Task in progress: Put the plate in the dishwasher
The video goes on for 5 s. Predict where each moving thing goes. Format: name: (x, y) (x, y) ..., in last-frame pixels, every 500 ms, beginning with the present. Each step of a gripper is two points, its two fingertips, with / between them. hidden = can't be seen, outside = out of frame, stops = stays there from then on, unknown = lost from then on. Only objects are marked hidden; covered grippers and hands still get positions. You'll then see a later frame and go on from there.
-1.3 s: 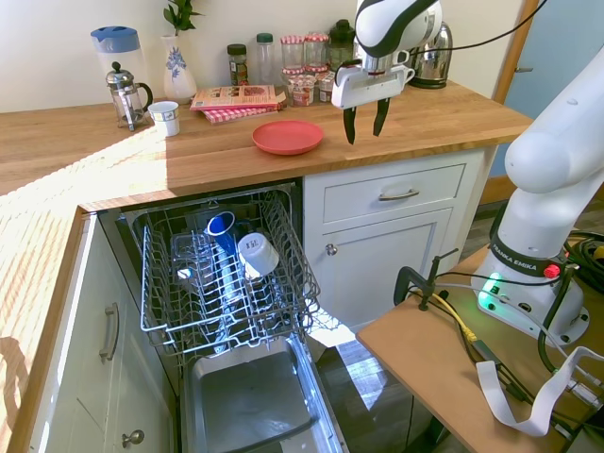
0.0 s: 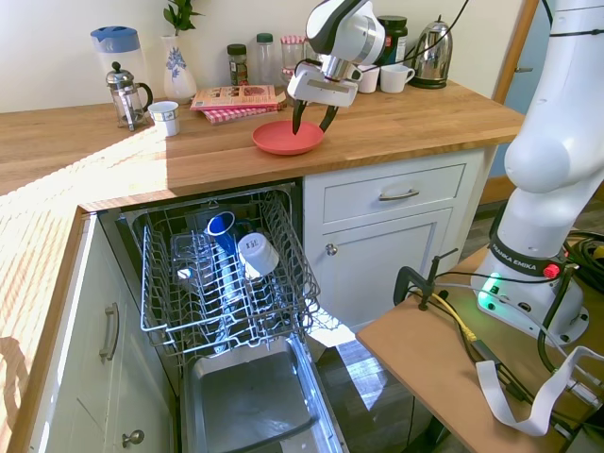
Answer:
red plate: (288, 137) (286, 138) (282, 139) (278, 141) (226, 136) (168, 173) (139, 193) (174, 186) (207, 215) (210, 257) (221, 275)
robot gripper: (294, 134)/(321, 133) (298, 135)/(318, 132) (304, 137)/(315, 135) (303, 136)/(307, 135) (251, 114)/(254, 112) (182, 133)/(184, 132) (135, 162)/(138, 159) (159, 162)/(161, 158) (186, 189)/(188, 184) (191, 232)/(192, 228) (205, 251)/(205, 244)

